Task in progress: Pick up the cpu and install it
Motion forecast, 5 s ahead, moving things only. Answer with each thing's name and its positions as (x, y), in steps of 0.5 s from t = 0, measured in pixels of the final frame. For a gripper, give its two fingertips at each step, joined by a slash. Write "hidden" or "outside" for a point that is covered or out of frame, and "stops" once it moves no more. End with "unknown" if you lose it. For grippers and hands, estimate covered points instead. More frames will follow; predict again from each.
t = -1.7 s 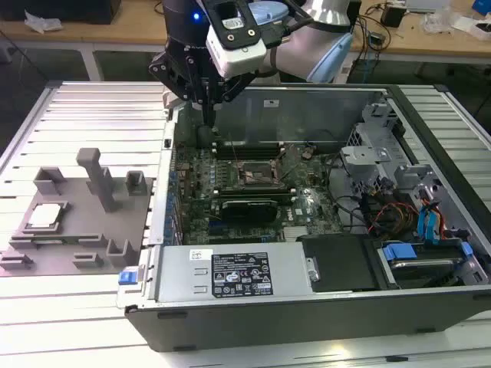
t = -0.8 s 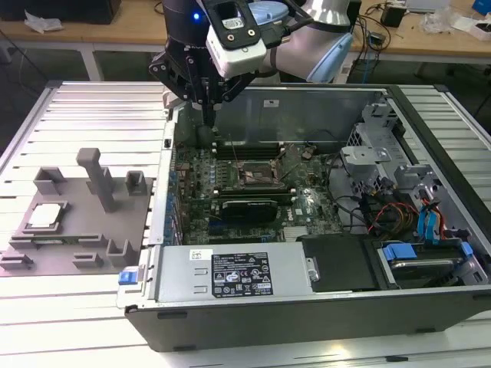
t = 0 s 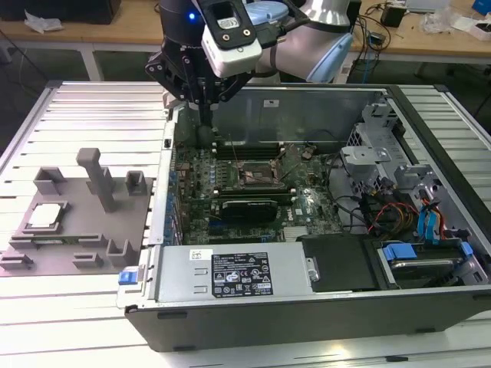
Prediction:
gripper: (206, 124)/(206, 124) (202, 124)/(202, 124) (198, 124)/(198, 124) (194, 124)/(194, 124) (189, 123)/(188, 123) (184, 123)/(183, 123) (178, 123)/(177, 123) (170, 123)/(170, 123) (162, 122)/(162, 122) (153, 122)/(153, 121) (143, 121)/(143, 121)

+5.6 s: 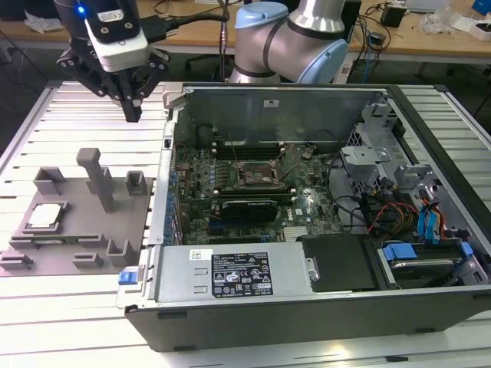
gripper: (133, 120)/(133, 120) (125, 120)/(124, 120) (114, 119)/(113, 119) (101, 118)/(101, 118) (88, 120)/(88, 120) (80, 120)/(79, 120) (72, 121)/(72, 121) (66, 121)/(65, 121) (59, 121)/(58, 121) (51, 123)/(51, 123) (39, 130)/(39, 130)

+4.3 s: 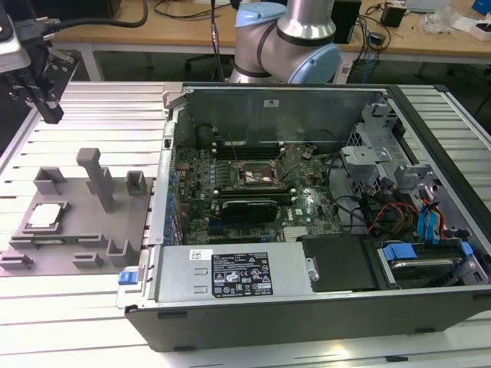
gripper: (54, 122)/(54, 122) (43, 127)/(42, 127) (38, 134)/(37, 134) (39, 141)/(38, 141) (40, 153)/(39, 153) (42, 160)/(41, 160) (43, 163)/(42, 163) (43, 162)/(42, 162) (43, 162)/(42, 162) (40, 164)/(40, 164) (37, 166)/(37, 166)

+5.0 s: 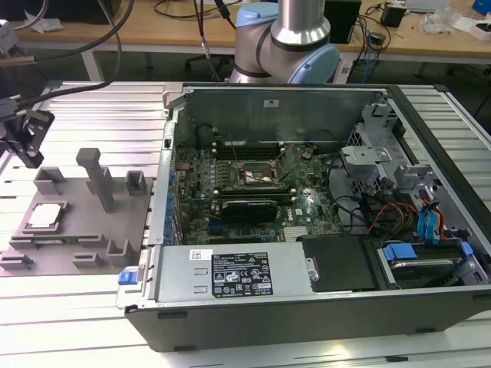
gripper: (37, 166)/(37, 166) (35, 170)/(34, 170) (33, 175)/(33, 175) (33, 178)/(33, 178) (33, 180)/(33, 180) (33, 182)/(33, 182) (33, 185)/(33, 185) (34, 190)/(33, 190) (33, 201)/(32, 201) (35, 208)/(34, 208) (37, 211)/(37, 211)

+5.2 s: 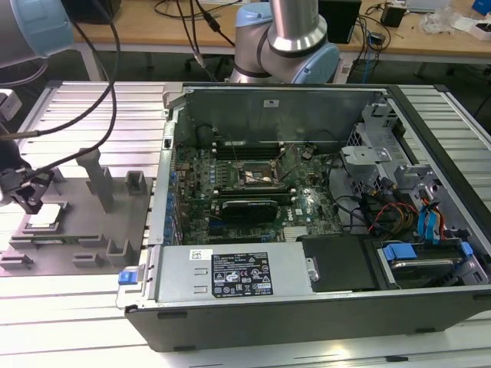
gripper: (37, 211)/(37, 211) (38, 212)/(38, 212) (39, 212)/(38, 212) (40, 213)/(40, 213) (42, 215)/(42, 215) (43, 214)/(43, 214) (47, 215)/(39, 214) (53, 214)/(33, 214) (59, 213)/(26, 212) (63, 214)/(31, 214) (63, 214)/(31, 214)

